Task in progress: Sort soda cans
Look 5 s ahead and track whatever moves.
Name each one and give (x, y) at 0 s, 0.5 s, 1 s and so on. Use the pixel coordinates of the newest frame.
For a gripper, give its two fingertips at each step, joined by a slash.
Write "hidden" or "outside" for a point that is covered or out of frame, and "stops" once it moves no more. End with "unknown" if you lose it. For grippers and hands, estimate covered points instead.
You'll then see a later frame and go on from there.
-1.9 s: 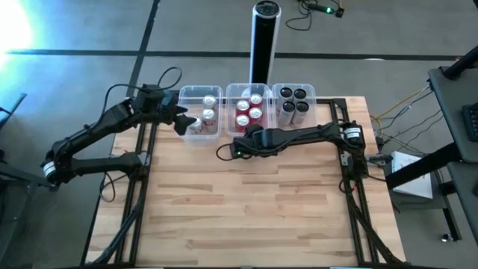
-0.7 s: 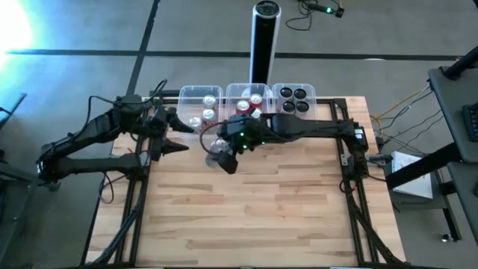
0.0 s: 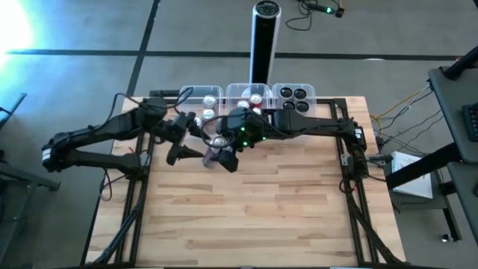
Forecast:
silver soda can: (214, 152) (213, 147) (208, 139) (193, 116) (205, 112) (205, 112) (208, 118) (214, 130) (215, 141) (220, 141) (222, 136)
robot's left gripper: (210, 140)/(205, 155) (222, 150)/(216, 164) (218, 144)/(213, 156) (206, 113)/(201, 128) (221, 111)/(216, 124) (224, 111)/(219, 125) (222, 112)/(217, 131) (215, 122)/(210, 141) (222, 135)/(216, 152) (223, 134)/(219, 148) (216, 128)/(215, 141)
robot's right gripper: (211, 157)/(215, 144) (209, 152)/(213, 139) (214, 142)/(221, 125) (207, 132)/(214, 113) (201, 137)/(208, 119) (200, 132)/(208, 116) (203, 135)/(209, 121) (215, 148)/(219, 133) (223, 158)/(228, 144) (223, 158)/(228, 144) (231, 156)/(239, 138)

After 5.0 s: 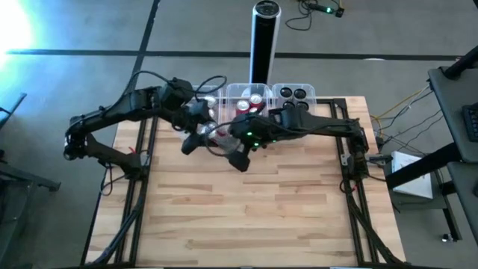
silver soda can: (224, 139) (190, 93) (188, 94) (190, 98) (190, 102) hidden hidden hidden (196, 111) stops
robot's left gripper: (218, 129)/(216, 142) (184, 89)/(193, 98) (186, 90)/(194, 98) (188, 97)/(197, 104) (191, 102)/(199, 109) (193, 102)/(198, 111) (196, 105)/(199, 116) (197, 105)/(202, 118) (200, 95)/(206, 107) (202, 120)/(201, 132) (198, 134)/(201, 142)
robot's right gripper: (229, 157)/(237, 139) (236, 147)/(246, 130) (234, 148)/(244, 131) (233, 148)/(244, 131) (233, 149)/(244, 132) (231, 151)/(242, 135) (228, 151)/(239, 135) (228, 151)/(239, 135) (236, 136)/(245, 117) (240, 153)/(247, 134) (222, 152)/(226, 144)

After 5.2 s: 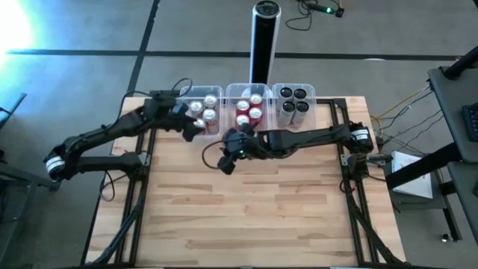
robot's left gripper: (197, 121)/(204, 129) (199, 118)/(201, 131) (205, 132)/(207, 148) (201, 128)/(205, 145) (198, 142)/(199, 160) (189, 148)/(189, 164) (192, 156)/(190, 173) stops
robot's right gripper: (219, 146)/(221, 144) (224, 141)/(224, 141) (269, 142)/(269, 142) (300, 137)/(300, 137) (303, 154)/(302, 154) (302, 153)/(302, 153) (300, 160)/(300, 160) stops

